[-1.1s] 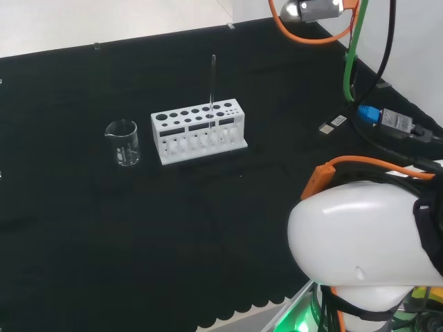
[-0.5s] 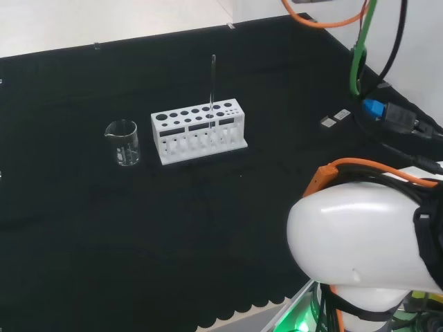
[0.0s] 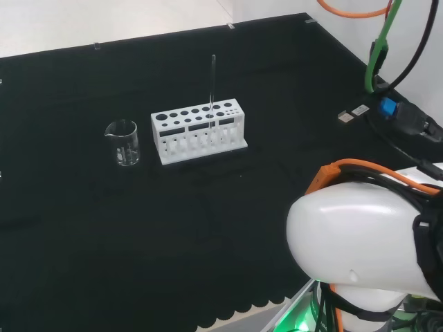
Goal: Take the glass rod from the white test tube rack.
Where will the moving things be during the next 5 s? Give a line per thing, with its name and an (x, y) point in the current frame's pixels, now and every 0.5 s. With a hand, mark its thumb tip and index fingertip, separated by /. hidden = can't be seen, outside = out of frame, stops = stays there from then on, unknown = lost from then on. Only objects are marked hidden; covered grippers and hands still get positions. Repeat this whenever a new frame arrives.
robot hand: outside outside outside outside outside outside outside (192, 21)/(199, 0) (191, 30)/(195, 2) (191, 40)/(196, 12) (194, 51)/(199, 25)

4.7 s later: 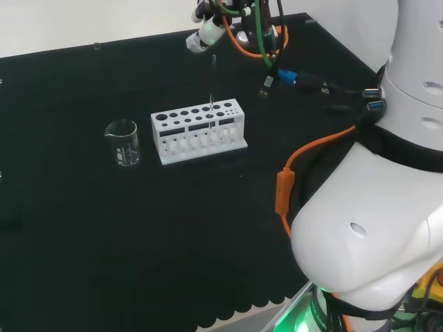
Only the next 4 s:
clear glass rod: (212, 99) (212, 99) (212, 99) (213, 99) (212, 99) (208, 83) (210, 67) (211, 58) (209, 50)
robot hand: (191, 45)/(196, 18) (196, 56)/(202, 30) (199, 68)/(205, 48) (203, 76)/(208, 61) (208, 77)/(208, 67) (206, 60)/(202, 51) (208, 42)/(203, 32) (210, 29)/(206, 17) (210, 15)/(206, 3)

